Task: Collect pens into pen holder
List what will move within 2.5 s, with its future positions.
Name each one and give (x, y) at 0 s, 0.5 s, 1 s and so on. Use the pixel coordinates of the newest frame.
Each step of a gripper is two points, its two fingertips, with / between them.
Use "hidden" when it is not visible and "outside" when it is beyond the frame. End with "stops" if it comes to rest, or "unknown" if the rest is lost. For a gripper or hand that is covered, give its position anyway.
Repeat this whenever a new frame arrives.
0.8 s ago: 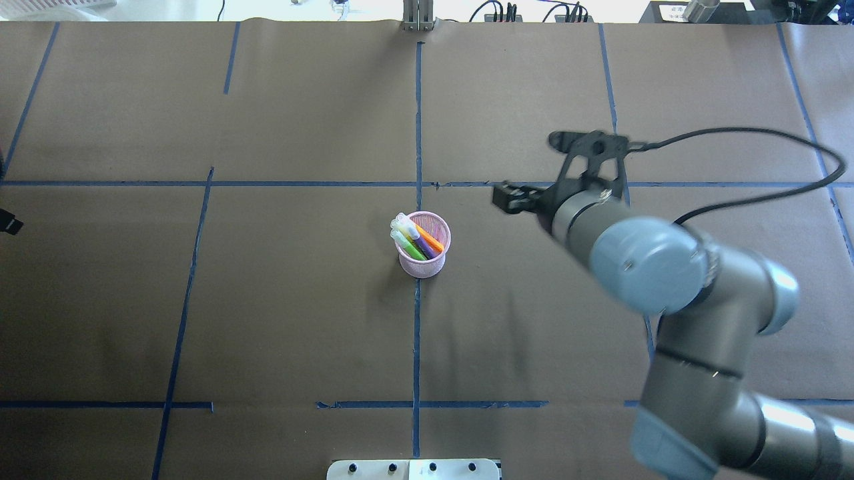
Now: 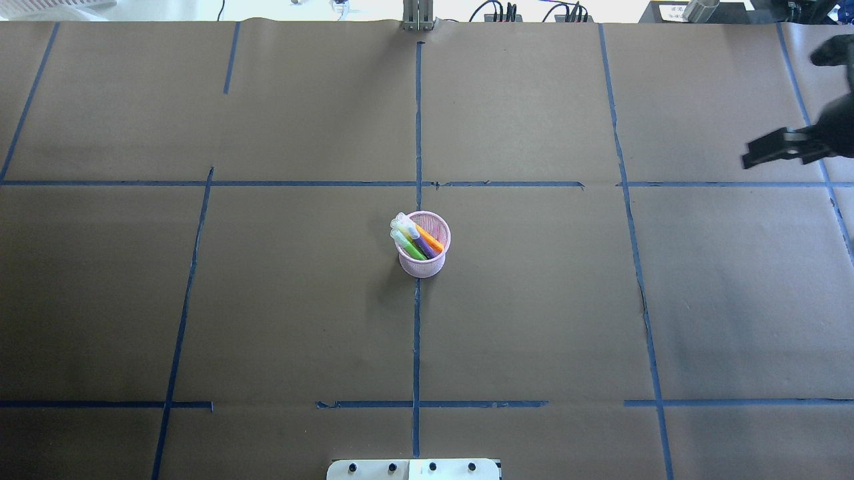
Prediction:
robot's right gripper: (747, 164)/(801, 159) outside outside outside outside outside

